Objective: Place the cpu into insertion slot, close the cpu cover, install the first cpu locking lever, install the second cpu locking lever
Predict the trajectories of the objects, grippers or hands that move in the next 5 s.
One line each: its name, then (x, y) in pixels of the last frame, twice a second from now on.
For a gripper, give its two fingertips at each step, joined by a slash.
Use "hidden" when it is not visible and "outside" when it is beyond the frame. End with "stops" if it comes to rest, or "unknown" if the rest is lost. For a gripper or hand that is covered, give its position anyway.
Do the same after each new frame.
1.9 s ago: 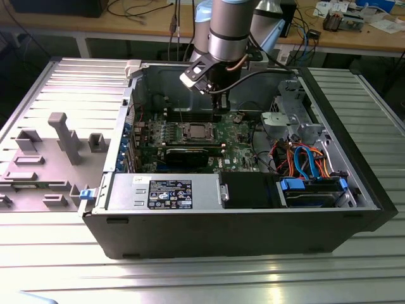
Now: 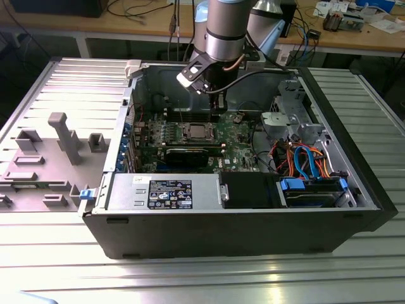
thin metal CPU locking lever: (212, 129) (212, 129) (211, 129) (211, 129) (210, 129) (208, 129) (206, 129) (206, 130) stops
gripper: (213, 119)/(213, 119) (213, 119)/(213, 119) (212, 119)/(212, 119) (211, 119)/(211, 119) (209, 119)/(209, 119) (206, 119)/(206, 119) (201, 120)/(201, 120) (199, 122)/(199, 122) stops

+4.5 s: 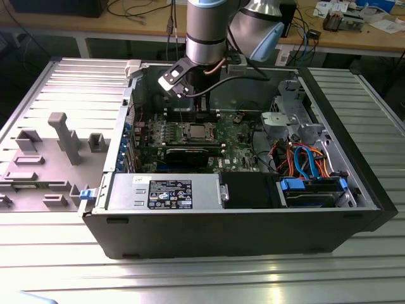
gripper: (199, 122)/(199, 122) (197, 122)/(197, 122) (196, 123)/(196, 123) (195, 123)/(195, 123) (193, 126)/(193, 126) (190, 128)/(190, 128) (190, 130)/(190, 130) (190, 128)/(190, 128) (193, 128)/(193, 128) (196, 129)/(196, 128) (196, 129)/(196, 128)

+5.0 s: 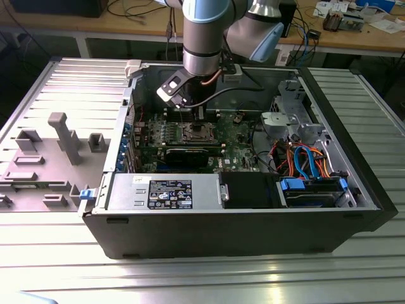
gripper: (196, 129)/(196, 128) (197, 129)/(197, 128) (200, 129)/(200, 128) (200, 129)/(200, 128) (200, 129)/(200, 128) (200, 127)/(200, 127) (201, 122)/(201, 122) stops

